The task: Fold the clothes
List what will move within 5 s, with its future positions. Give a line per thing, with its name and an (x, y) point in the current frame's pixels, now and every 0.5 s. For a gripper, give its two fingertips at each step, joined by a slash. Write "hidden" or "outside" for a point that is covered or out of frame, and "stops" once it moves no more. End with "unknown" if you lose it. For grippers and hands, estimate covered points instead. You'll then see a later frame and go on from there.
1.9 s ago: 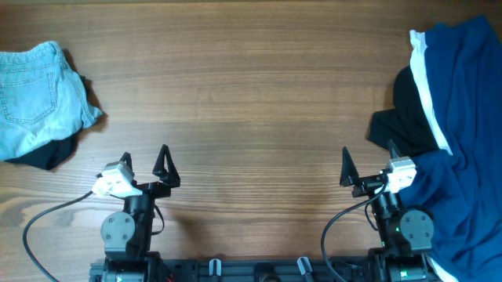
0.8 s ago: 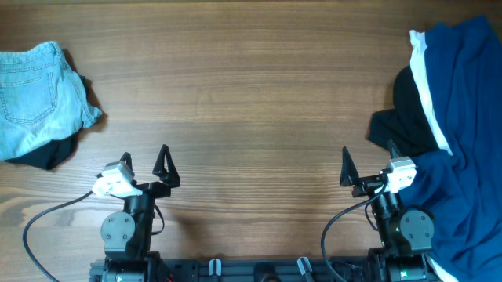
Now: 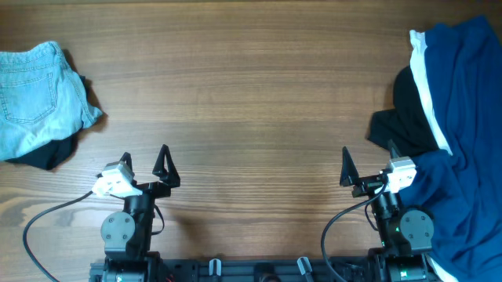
blue t-shirt: (463, 145) (463, 145) (463, 145) (463, 145) (434, 138) (405, 132) (376, 125) (373, 126) (308, 113) (267, 104) (247, 105)
black garment: (417, 137) (417, 137) (417, 137) (417, 137) (415, 145) (413, 153) (410, 161) stops
robot's left gripper: (128, 153)/(164, 146) (130, 152)/(167, 147) (127, 155)/(166, 144) (127, 155)/(166, 143) (127, 155)/(166, 143) (127, 155)/(166, 144) (126, 155)/(166, 143) (194, 148)/(225, 138) (214, 107)/(214, 107) (170, 155)/(193, 132) (206, 156)/(206, 156)
robot's right gripper: (346, 148)/(387, 141) (354, 146)/(393, 144) (359, 133)/(400, 142) (435, 151)/(447, 166) (437, 159)/(440, 163) (404, 91)/(404, 91) (256, 90)/(292, 80) (376, 104)/(415, 123) (376, 108)/(414, 128) stops

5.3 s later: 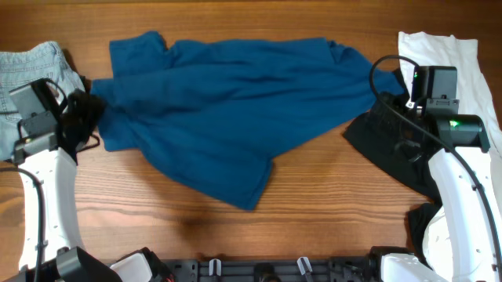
blue t-shirt: (227, 107) (227, 107) (224, 109) (217, 115) (214, 118) (213, 118) (213, 118) (213, 118) (210, 121) (205, 124) (200, 127)
black garment: (410, 161) (410, 161) (410, 161) (410, 161) (419, 156) (428, 151) stops
robot's left gripper: (90, 122)/(102, 100) (185, 208)/(208, 181) (195, 181)/(197, 179) (128, 179)/(128, 179) (104, 187)/(104, 187) (104, 188)/(104, 187) (103, 189)/(104, 187) (96, 206)/(110, 178) (117, 187)/(117, 187) (83, 110)/(83, 110) (84, 113)/(84, 112)
robot's right gripper: (375, 110)/(414, 129) (375, 112)/(414, 131) (375, 115)/(414, 134) (380, 132)/(395, 139) (359, 149)/(360, 149) (387, 126)/(405, 144) (349, 133)/(362, 143) (351, 149)/(351, 149) (351, 150)/(351, 150) (415, 83)/(415, 83) (317, 168)/(341, 177)

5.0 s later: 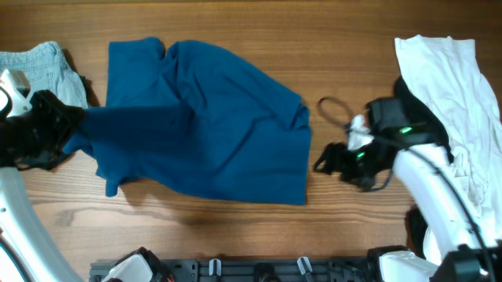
blue t-shirt: (200, 127) (199, 126) (197, 123) (213, 118) (242, 96) (248, 73) (251, 88) (245, 109) (239, 125) (239, 117) (239, 109)
robot's left gripper: (84, 113)/(84, 112) (83, 114)/(83, 114) (83, 114)/(83, 114) (83, 114)/(83, 114) (64, 93)/(64, 93) outside (155, 110)/(155, 110) (131, 187)/(132, 187) (114, 185)/(114, 185) (121, 139)/(121, 139) (129, 141)/(129, 140)
robot's right gripper: (317, 168)/(341, 177) (276, 191)/(290, 199) (308, 178)/(308, 178) (342, 129)/(343, 129) (454, 57)/(454, 57) outside (400, 106)/(400, 106) (394, 167)/(394, 167) (402, 165)/(403, 165) (384, 126)/(384, 126) (378, 133)/(378, 133)

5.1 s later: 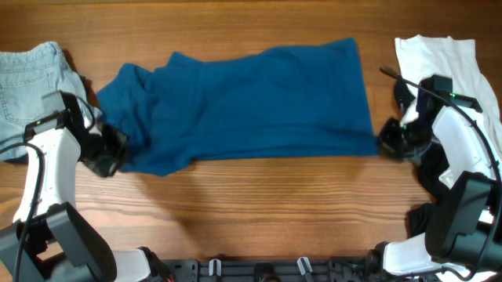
blue t-shirt: (239, 107) (239, 118) (239, 128) (239, 130) (239, 130) (243, 109) (254, 96) (255, 36) (249, 47) (250, 77) (254, 108)
robot's left gripper: (133, 156)/(133, 156) (119, 177)/(119, 177) (127, 176)/(127, 176) (127, 176)/(127, 176) (127, 176)/(127, 176) (84, 81)/(84, 81) outside outside (105, 30)/(105, 30) (144, 141)/(144, 141) (125, 181)/(125, 181)
robot's right gripper: (381, 155)/(381, 156) (396, 169)/(409, 178) (348, 195)/(361, 209) (354, 179)/(359, 188) (357, 184)/(358, 184) (401, 90)/(401, 90) (500, 28)/outside outside (406, 43)/(406, 43) (381, 135)/(381, 135) (397, 180)/(397, 180)

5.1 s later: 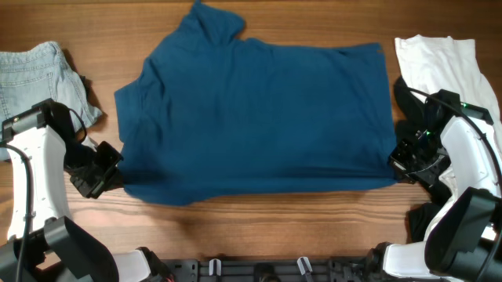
blue t-shirt: (255, 114) (256, 100) (257, 92) (257, 92) (257, 92) (241, 99) (237, 100) stops
black garment: (428, 151) (428, 151) (428, 151) (428, 151) (428, 151) (428, 151) (428, 151) (432, 153) (438, 156) (442, 158) (442, 158)
robot's left gripper: (128, 184)/(128, 184) (129, 124)/(129, 123) (143, 106)/(144, 105) (111, 142)/(128, 121) (130, 148)/(140, 132) (102, 145)/(103, 145) (89, 134)/(105, 116) (152, 134)/(172, 123) (158, 143)/(178, 131) stops
robot's right gripper: (397, 180)/(397, 180) (395, 139)/(396, 140) (392, 119)/(394, 121) (384, 117)/(396, 126) (383, 121)/(395, 130) (383, 122)/(395, 131) (381, 131)/(392, 138) (396, 140)/(403, 145) (459, 129)/(470, 143) (370, 126)/(386, 134) (373, 113)/(373, 113)

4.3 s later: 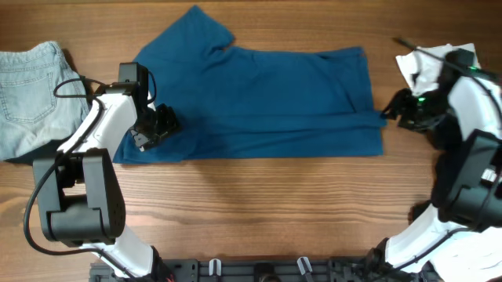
blue t-shirt: (237, 100) (237, 100) (237, 100) (237, 100) (243, 107) (248, 122) (246, 124) (246, 124) (246, 124) (248, 126) (251, 134)
robot's left gripper: (158, 143)/(179, 131) (157, 143)/(179, 131) (158, 142)/(179, 130) (157, 143)/(179, 130) (161, 159)/(179, 149) (153, 149)/(178, 134) (152, 42)/(181, 34) (183, 53)/(184, 53) (180, 65)/(180, 65) (180, 71)/(180, 71) (149, 81)/(149, 81)
robot's right gripper: (381, 117)/(397, 125) (371, 121)/(374, 124) (371, 98)/(376, 102) (355, 120)/(361, 122) (374, 146)/(379, 148) (379, 127)/(395, 136) (377, 96)/(396, 106) (374, 95)/(393, 105) (370, 61)/(387, 69) (368, 74)/(368, 74) (395, 84)/(395, 84)

